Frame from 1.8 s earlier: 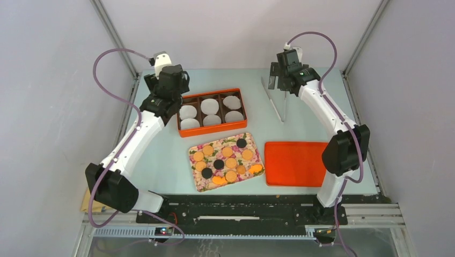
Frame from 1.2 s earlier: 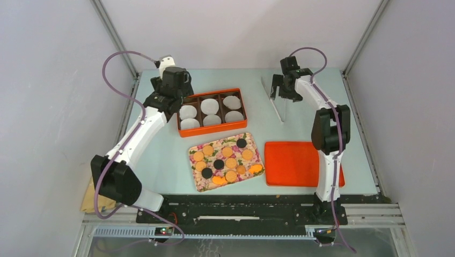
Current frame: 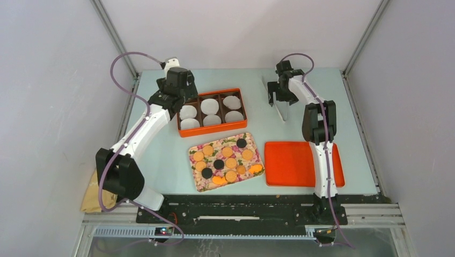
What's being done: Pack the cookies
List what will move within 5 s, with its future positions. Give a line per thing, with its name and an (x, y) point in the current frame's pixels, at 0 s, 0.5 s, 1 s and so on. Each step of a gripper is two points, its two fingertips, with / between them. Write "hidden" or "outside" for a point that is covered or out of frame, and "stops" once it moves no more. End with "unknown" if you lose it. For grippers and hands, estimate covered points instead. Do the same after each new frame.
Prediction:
metal tongs: (277, 98) (274, 98) (275, 102) (279, 98) (274, 95) (256, 99) (237, 123) (232, 155) (227, 161) (227, 160) (225, 153)
robot's left gripper: (173, 94)/(191, 89) (177, 96)/(194, 91) (181, 96)/(197, 91) (194, 84)/(210, 80) (212, 78)/(226, 75) (192, 91)/(207, 87) (183, 106)/(198, 101) (183, 117)/(198, 112) (179, 118)/(195, 113) stops
robot's right gripper: (272, 106)/(288, 104) (268, 106)/(283, 104) (273, 107)/(282, 106) (278, 109)/(287, 107) (273, 105)/(281, 104) (255, 105)/(264, 102) (241, 128)/(248, 123) (236, 168)/(242, 161) (229, 169)/(235, 162) (228, 168)/(234, 161) (228, 158)/(235, 152)

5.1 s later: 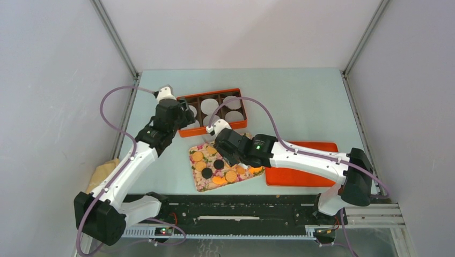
metal tongs: (225, 151) (242, 139) (274, 101) (276, 107) (276, 110) (275, 110) (271, 110) (273, 111) (261, 109) (247, 111) (241, 113)
robot's left gripper: (179, 117)/(192, 113) (178, 117)/(191, 112) (183, 118)/(196, 114) (186, 118)/(198, 114) (189, 120)/(202, 116) (192, 121)/(205, 117) (194, 122)/(207, 118) (201, 106)/(213, 103) (221, 77)/(232, 75) (226, 92)/(236, 90) (226, 92)/(235, 90)
robot's right gripper: (227, 156)/(234, 150) (242, 142)/(250, 138) (270, 107)/(278, 106) (272, 119)/(279, 117) (277, 120)/(285, 118) (271, 119)/(286, 119) (268, 118)/(279, 117) (275, 120)/(277, 120) (257, 117)/(259, 116) (246, 123)/(249, 122) (240, 120)/(243, 120)

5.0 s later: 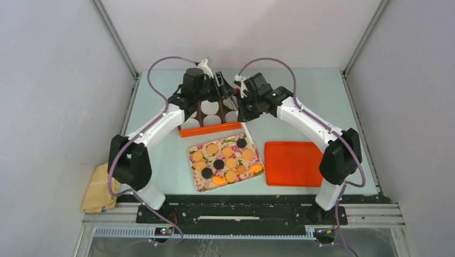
metal tongs: (240, 113) (241, 114) (241, 112) (249, 105) (262, 99) (264, 110) (264, 114) (265, 115) (265, 116) (255, 105) (250, 113)
robot's left gripper: (226, 93)/(236, 91) (228, 104)/(237, 102) (222, 108)/(232, 106) (218, 99)/(228, 98) (220, 104)/(231, 102) (220, 105)/(231, 103) (220, 105)/(231, 103) (220, 105)/(231, 103) (225, 98)/(235, 97) (235, 83)/(245, 82) (236, 96)/(246, 94)
robot's right gripper: (239, 121)/(241, 120) (242, 111)/(244, 110) (243, 112)/(245, 111) (248, 106)/(251, 105) (261, 99)/(264, 98) (265, 115)/(267, 114) (264, 120)/(271, 119) (263, 128)/(273, 126) (266, 128)/(271, 127) (257, 113)/(261, 112) (255, 105)/(260, 104)

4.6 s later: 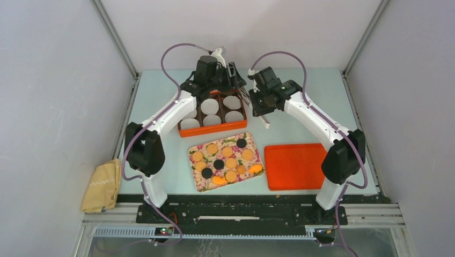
metal tongs: (254, 106) (249, 116) (244, 127) (239, 137) (234, 147) (230, 156) (224, 153) (215, 138) (205, 120) (210, 125) (222, 141)
round golden cookie: (212, 149) (212, 149) (212, 149) (212, 149) (211, 149) (211, 149) (206, 142) (198, 129) (193, 122) stops
robot's left gripper: (235, 84)/(246, 83) (237, 98)/(246, 96) (217, 92)/(228, 90) (197, 104)/(209, 101) (194, 111)/(206, 108) (192, 113)/(204, 110) (192, 113)/(204, 110) (177, 113)/(190, 108) (162, 117)/(176, 112) (163, 119)/(176, 113) (173, 118)/(186, 113)
robot's right gripper: (255, 114)/(260, 113) (256, 107)/(261, 105) (252, 112)/(257, 110) (243, 144)/(247, 141) (235, 164)/(241, 158) (231, 169)/(238, 163) (231, 165)/(237, 160) (213, 133)/(219, 128) (205, 122)/(210, 119) (211, 123)/(216, 120) (228, 149)/(232, 145)

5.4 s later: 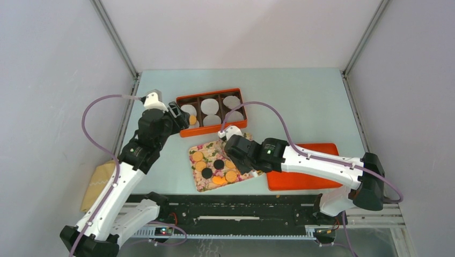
metal tongs: (235, 158) (235, 174) (235, 177) (235, 176) (225, 131) (220, 116) (218, 113) (216, 118) (216, 119) (217, 118) (215, 113)
round black cookie: (219, 164) (218, 166) (218, 166) (219, 164) (213, 117) (211, 107) (209, 106) stops
robot's right gripper: (238, 166)/(243, 163) (240, 180)/(245, 176) (239, 186)/(247, 179) (239, 186)/(244, 182) (231, 147)/(237, 143) (223, 121)/(228, 118) (220, 115)/(227, 112) (219, 116)/(230, 111) (211, 120)/(225, 114) (212, 123)/(222, 119) (215, 120)/(221, 118)

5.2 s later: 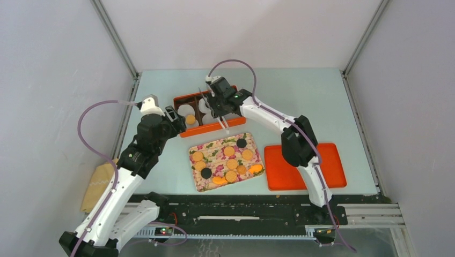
metal tongs: (214, 109) (227, 128) (241, 164) (241, 170) (239, 163) (237, 132) (235, 113) (234, 109) (234, 106) (237, 116) (242, 134)
round golden cookie: (229, 151) (229, 151) (229, 151) (228, 151) (225, 145) (226, 116) (227, 101) (227, 99) (229, 99) stops
robot's right gripper: (213, 115)/(219, 112) (227, 132)/(235, 127) (243, 173)/(252, 167) (239, 177)/(247, 171) (240, 172)/(248, 168) (238, 128)/(246, 126) (234, 118)/(241, 116) (233, 109)/(240, 108) (234, 109)/(242, 108) (235, 109)/(242, 107) (238, 143)/(247, 139)

